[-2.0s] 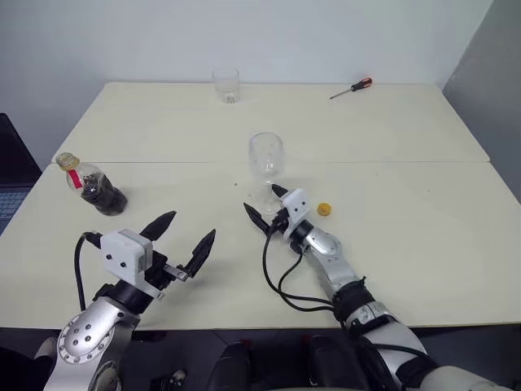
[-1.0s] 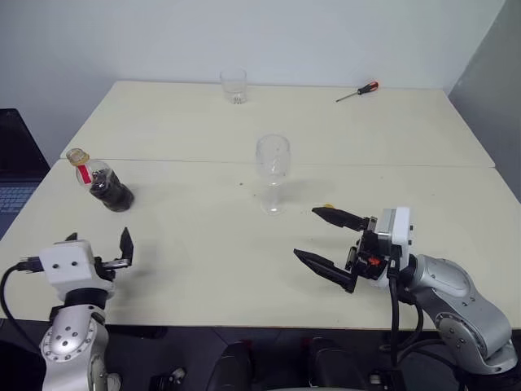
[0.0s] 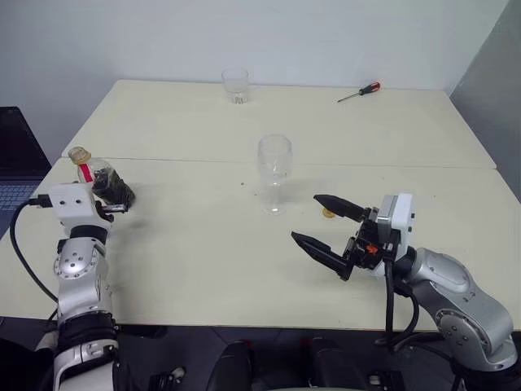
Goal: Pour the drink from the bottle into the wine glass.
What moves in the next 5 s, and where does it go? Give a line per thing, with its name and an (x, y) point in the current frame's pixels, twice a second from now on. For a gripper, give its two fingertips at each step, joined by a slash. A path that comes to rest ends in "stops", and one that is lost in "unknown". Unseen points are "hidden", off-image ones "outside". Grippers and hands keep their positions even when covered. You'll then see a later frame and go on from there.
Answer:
plastic cola bottle: (105, 181) (105, 181) (105, 181) (120, 176) (186, 151) (230, 122) (239, 125) (237, 119) (235, 114) (234, 109) (234, 107)
left gripper: (69, 186)/(116, 178) (72, 173)/(116, 169) (82, 169)/(113, 164) (98, 165)/(130, 161) (176, 134)/(205, 143) (225, 106)/(250, 125) (247, 107)/(257, 138) (256, 103)/(256, 134) (259, 105)/(252, 133) (259, 101)/(249, 128) (259, 101)/(246, 126)
right gripper: (291, 232)/(313, 196) (291, 231)/(314, 195) (292, 228)/(315, 195) (291, 224)/(314, 190) (291, 213)/(315, 181) (291, 194)/(316, 160) (287, 178)/(313, 146) stops

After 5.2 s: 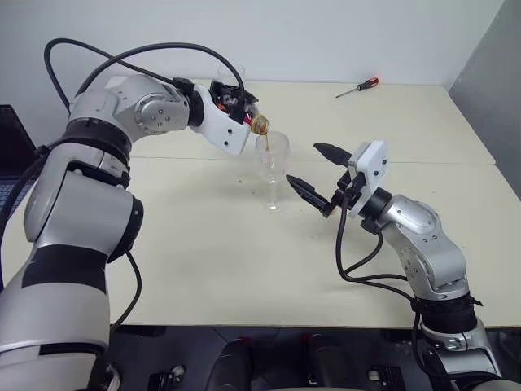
plastic cola bottle: (234, 106) (233, 103) (232, 101) (232, 101) (233, 100) (235, 99) (235, 99) (236, 98) (236, 97) (237, 100) (236, 90)
left gripper: (259, 100)/(245, 125) (257, 96)/(244, 122) (256, 94)/(242, 119) (256, 94)/(242, 119) (257, 93)/(242, 118) (259, 92)/(243, 117) (260, 92)/(243, 116) (261, 92)/(244, 116) (261, 90)/(244, 115) (262, 94)/(247, 119) (245, 70)/(253, 99)

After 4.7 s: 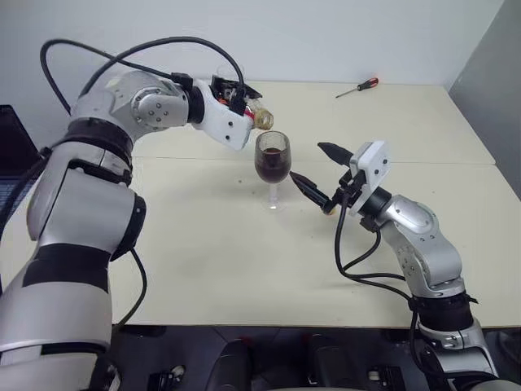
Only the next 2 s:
plastic cola bottle: (238, 103) (235, 81) (178, 122) (125, 164) (125, 171)
left gripper: (262, 96)/(248, 122) (233, 53)/(256, 84) (162, 105)/(192, 112) (103, 152)/(133, 147) (100, 156)/(139, 153)
right gripper: (290, 171)/(317, 144) (287, 177)/(314, 146) (288, 215)/(311, 179) (292, 228)/(317, 193) (293, 220)/(320, 186)

